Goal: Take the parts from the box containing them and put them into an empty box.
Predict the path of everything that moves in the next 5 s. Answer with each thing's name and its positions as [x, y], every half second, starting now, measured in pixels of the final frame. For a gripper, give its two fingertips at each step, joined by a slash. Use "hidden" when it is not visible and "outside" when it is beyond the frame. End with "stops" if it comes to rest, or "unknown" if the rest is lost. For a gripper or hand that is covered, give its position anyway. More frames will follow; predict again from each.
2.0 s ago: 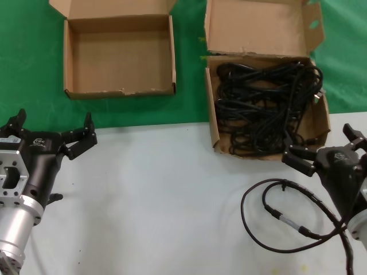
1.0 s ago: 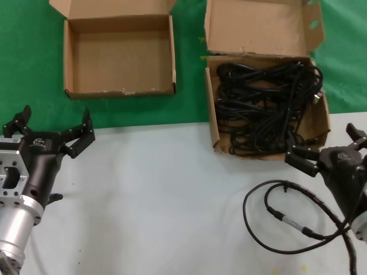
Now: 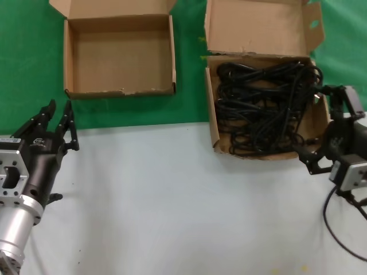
robot's left gripper: [51, 102]/[69, 103] [57, 101]/[63, 102] stops
robot's right gripper: [296, 146]/[314, 88] [296, 125]/[292, 72] [296, 123]/[287, 73] [301, 129]/[290, 81] [300, 120]/[287, 73] [297, 119]/[283, 72] [300, 125]/[286, 78] [297, 132]/[282, 86] [295, 130]/[281, 84] [291, 126]/[278, 86] [285, 119]/[276, 94]

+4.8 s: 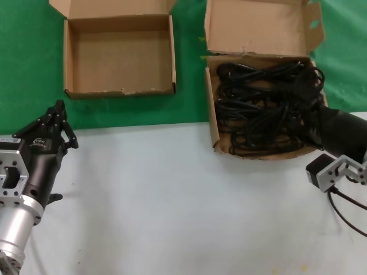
bundled black power cable: [287, 107] [282, 104] [278, 101] [273, 93] [257, 65] [192, 42] [132, 36] [110, 66] [101, 78] stops
robot's right gripper: [288, 123]/[277, 90] [281, 116]/[276, 101] [276, 111]/[275, 106] [273, 100]/[272, 96] [252, 69]/[252, 64] [186, 46]/[186, 40] [130, 41]/[130, 36] [113, 39]/[114, 26] [136, 19]/outside [174, 36]/outside [190, 53]/outside

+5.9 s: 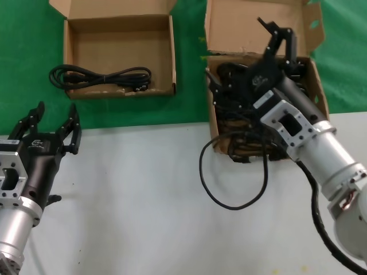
robot's left gripper: [48, 103]/[68, 104] [32, 108]/[78, 109] [23, 112]/[81, 114] [17, 115]/[82, 116] stops
robot's right gripper: [212, 74]/[262, 23] [231, 91]/[287, 51] [251, 106]/[310, 78] [271, 122]/[331, 105] [284, 132]/[344, 122] stops

